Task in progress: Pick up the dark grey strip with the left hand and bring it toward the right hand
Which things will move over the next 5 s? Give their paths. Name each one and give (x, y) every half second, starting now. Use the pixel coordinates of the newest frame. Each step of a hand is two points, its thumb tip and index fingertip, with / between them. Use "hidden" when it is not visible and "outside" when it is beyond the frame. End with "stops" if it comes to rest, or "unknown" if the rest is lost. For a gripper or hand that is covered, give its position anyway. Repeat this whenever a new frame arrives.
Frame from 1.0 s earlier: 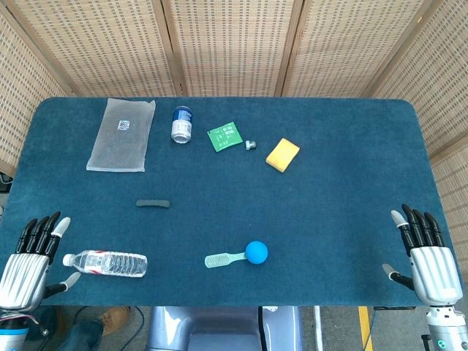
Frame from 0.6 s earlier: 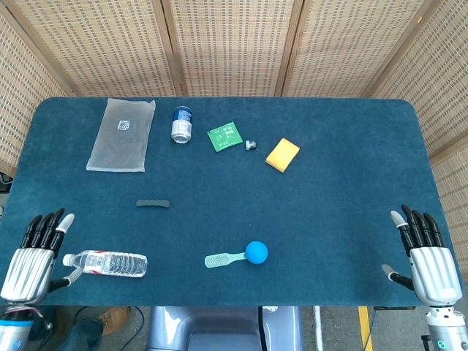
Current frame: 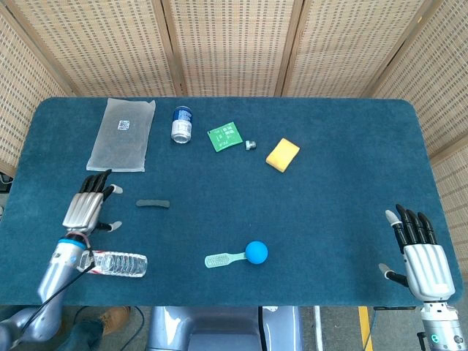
dark grey strip: (153, 203) (153, 203) (153, 203) (153, 203) (153, 201) (152, 200) (159, 199) (187, 202) (225, 208) (258, 209) (266, 209)
left robot hand: (121, 223)/(121, 192) (139, 208)/(139, 194) (141, 208)/(141, 197) (144, 208)/(144, 199) (143, 205)/(143, 197) (143, 203)/(143, 197) (150, 202)/(151, 195) (177, 205)/(181, 198) (216, 211)/(220, 204) (249, 212)/(253, 205) (256, 212)/(260, 205)
right robot hand: (380, 265)/(387, 211) (378, 264)/(384, 211) (378, 263)/(383, 210) (379, 263)/(385, 209) (378, 263)/(383, 209) (378, 263)/(385, 209) (377, 262)/(382, 208) (365, 255)/(368, 204) (331, 236)/(325, 194) (295, 219)/(287, 191) (277, 222)/(270, 200)

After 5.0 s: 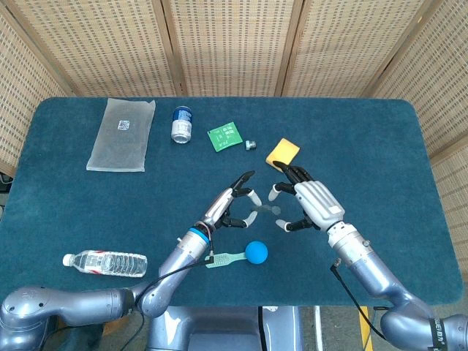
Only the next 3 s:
dark grey strip: (266, 209) (268, 211) (268, 212) (269, 212) (268, 211) (266, 210) (252, 200)
left robot hand: (256, 212)/(260, 205) (258, 214)/(263, 208) (259, 214)/(263, 208) (260, 213)/(264, 207) (260, 213)/(264, 207) (258, 212)/(262, 206) (239, 200)/(242, 195)
right robot hand: (277, 222)/(270, 200) (274, 217)/(271, 203) (275, 216)/(272, 206) (274, 217)/(271, 209) (273, 215)/(269, 209) (275, 213)/(270, 209) (283, 208)/(278, 205)

